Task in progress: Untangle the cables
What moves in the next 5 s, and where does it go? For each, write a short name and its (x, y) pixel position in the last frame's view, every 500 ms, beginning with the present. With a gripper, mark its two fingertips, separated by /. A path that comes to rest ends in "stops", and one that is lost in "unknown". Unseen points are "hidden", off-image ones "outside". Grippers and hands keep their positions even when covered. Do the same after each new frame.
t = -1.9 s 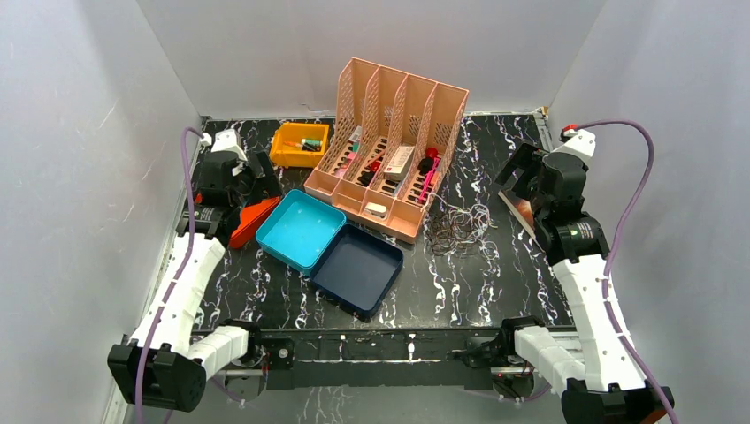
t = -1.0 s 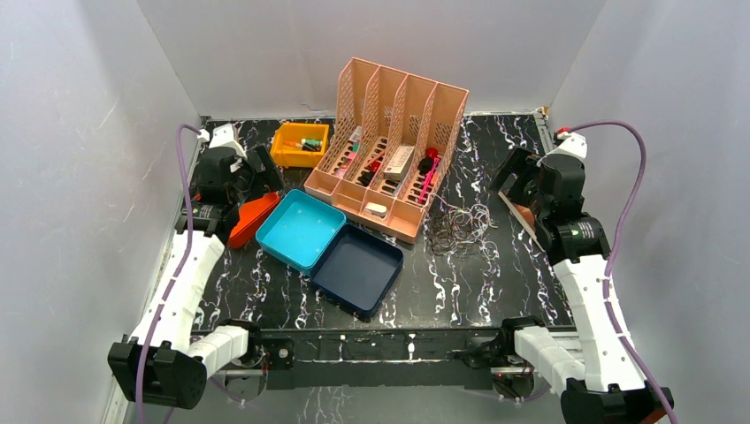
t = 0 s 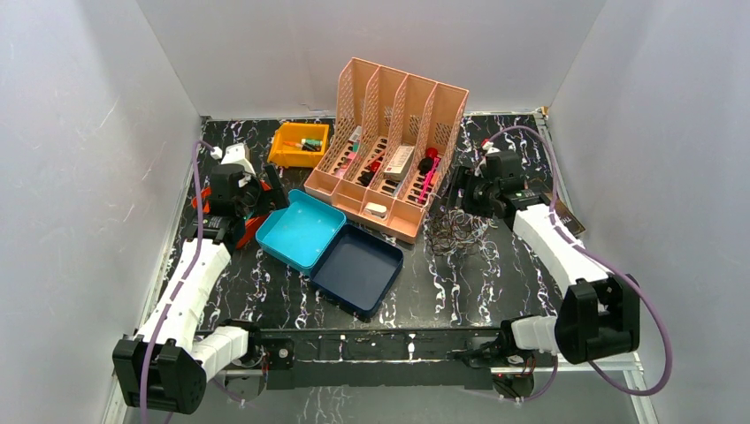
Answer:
white cable: (468, 224) (468, 226) (470, 235) (475, 241) stops
robot's right gripper: (440, 202)/(463, 208) (437, 204)/(455, 208) (458, 219)/(465, 221) (452, 217)/(469, 219) (474, 213)/(497, 222) (484, 220)/(497, 224) (487, 223)/(488, 223) (488, 218)/(488, 218) (481, 215)/(496, 218) (484, 228)/(490, 229) (488, 222)/(488, 222)

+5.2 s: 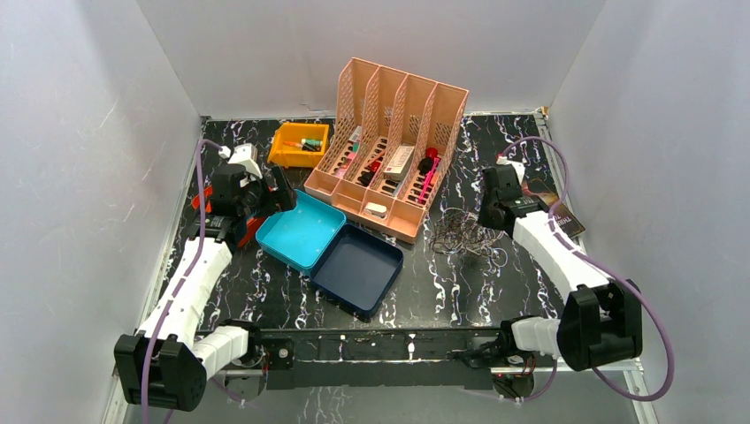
robot's left gripper: (264, 200)/(296, 193) (294, 184)/(325, 185) (365, 191)/(393, 206) (411, 192)/(433, 217) (432, 191)/(450, 218) (440, 193)/(456, 219) (460, 210)/(473, 235) (474, 220)/(476, 225) (472, 219)/(473, 220) (467, 212)/(468, 213) (465, 200)/(466, 201)
robot's right gripper: (489, 221)/(489, 221) (470, 196)/(470, 196) (474, 194)/(474, 194) (478, 180)/(478, 180) (475, 181)/(475, 181) (474, 176)/(474, 176) (470, 177)/(470, 177) (473, 177)/(473, 177) (479, 182)/(486, 184) (489, 198)/(510, 205) (480, 211)/(503, 213)

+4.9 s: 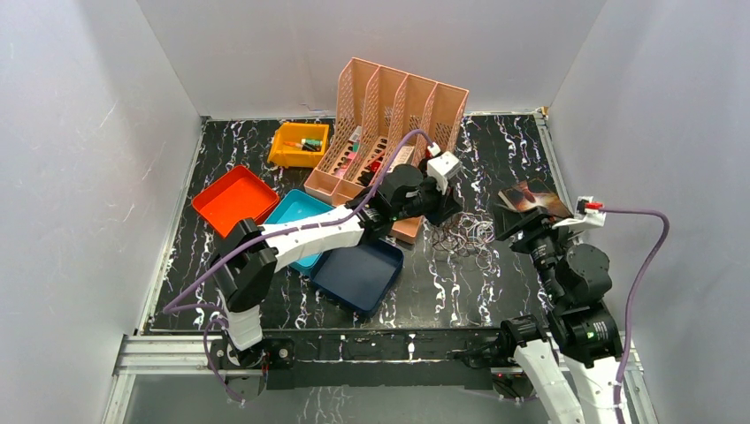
thin black cable: (457, 225) (454, 219) (454, 219) (454, 219) (454, 219) (452, 211) (440, 172) (424, 149) (425, 150) (426, 150) (417, 134)
robot's left gripper: (463, 208)/(464, 209) (467, 196)/(468, 197) (466, 202)/(467, 203) (469, 202)/(470, 203) (472, 204)/(473, 205) (466, 189)/(467, 190) (443, 135)/(444, 136) (431, 117)/(432, 118) (434, 120)/(436, 122) (437, 117)/(438, 119) (424, 103)/(425, 104)
robot's right gripper: (494, 204)/(516, 210) (469, 216)/(492, 215) (458, 223)/(480, 219) (449, 224)/(465, 219) (453, 210)/(464, 208) (465, 221)/(473, 225) (468, 225)/(478, 230) (464, 222)/(479, 228) (434, 222)/(454, 207) (419, 205)/(434, 193) (454, 197)/(463, 199)

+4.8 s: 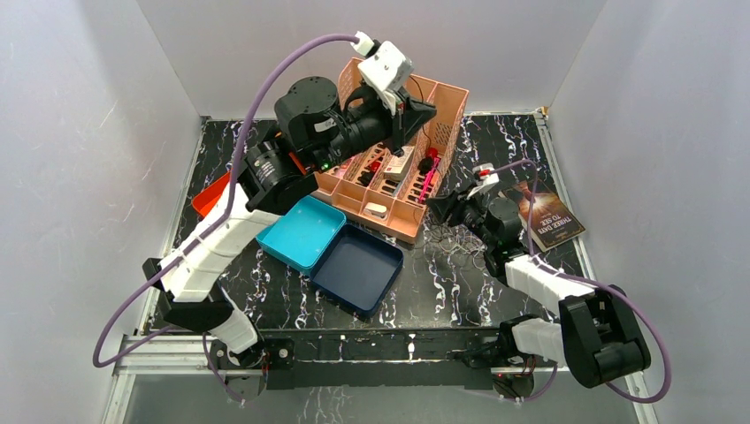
thin black cable: (425, 139) (405, 127) (336, 135) (310, 154) (310, 185) (289, 190) (258, 179) (242, 179) (239, 187) (235, 199) (234, 207)
robot's left gripper: (436, 108)/(437, 110) (408, 88)/(410, 90) (347, 53)/(349, 54) (351, 93)/(353, 94) (345, 124)/(347, 125) (330, 131)/(332, 132) (273, 125)/(274, 126) (231, 116)/(232, 116) (235, 127)/(237, 127) (230, 158)/(232, 157) (237, 187)/(238, 186)
robot's right gripper: (427, 198)/(437, 195) (464, 211)/(477, 216) (468, 223)/(485, 230) (478, 198)/(502, 205) (462, 206)/(486, 206) (454, 211)/(478, 209) stops

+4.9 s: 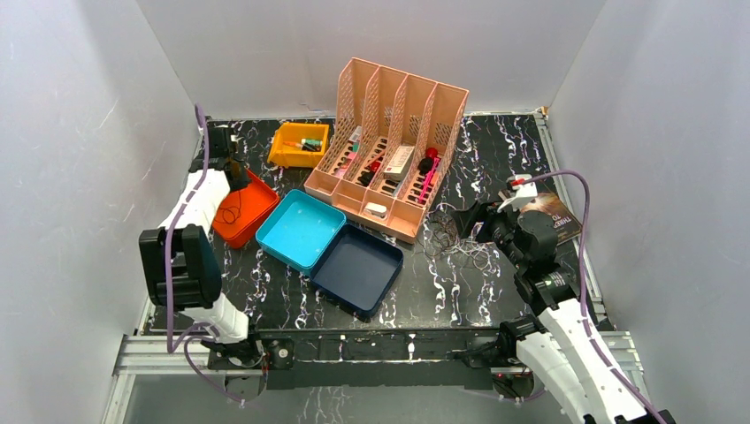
robot's left gripper: (237, 186)/(238, 186) (245, 194)/(249, 193) (234, 186)/(248, 182) (232, 179)/(251, 172) (274, 188)/(293, 186) (283, 202)/(301, 201) (283, 200)/(302, 199) (285, 200)/(303, 199) (285, 200)/(303, 199) (292, 199)/(309, 199) (323, 199)/(340, 202)
robot's right gripper: (453, 211)/(476, 209) (455, 214)/(478, 212) (456, 216)/(480, 215) (467, 219)/(492, 224) (460, 230)/(481, 234) (448, 212)/(467, 219) (449, 204)/(462, 218) (449, 205)/(461, 219) (451, 204)/(455, 209) (455, 193)/(455, 193) (468, 178)/(468, 178)

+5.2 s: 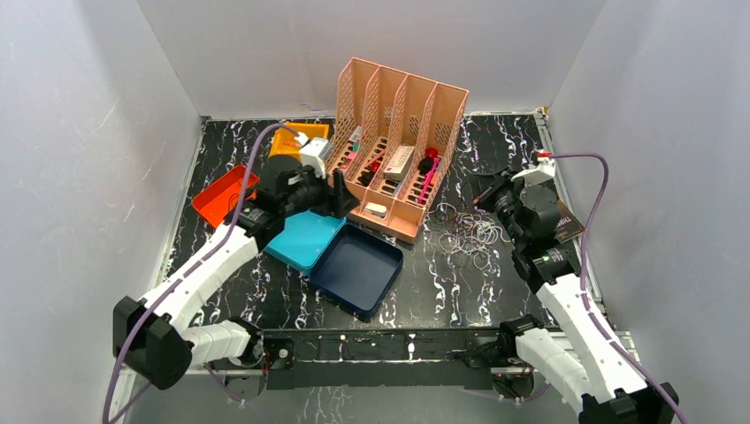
thin black cable: (463, 219) (465, 220) (465, 220) (466, 218) (472, 209) (485, 190) (513, 160) (573, 121) (611, 119) (645, 116) (645, 134)
thin brown cable: (456, 239) (457, 239) (457, 240) (457, 242) (456, 249) (453, 265) stops
robot's left gripper: (342, 195)/(360, 201) (409, 186)/(427, 201) (451, 200)/(467, 218) (467, 204)/(482, 221) (465, 229)/(479, 242) (463, 244)/(474, 255) (459, 253)/(468, 262) (456, 258)/(466, 267) stops
robot's right gripper: (470, 175)/(470, 175) (473, 181)/(473, 181) (472, 183)/(472, 183) (473, 175)/(473, 175) (484, 157)/(484, 157) (504, 129)/(504, 129) (543, 98)/(543, 98) (629, 64)/(629, 64) (727, 34)/(727, 34) outside outside

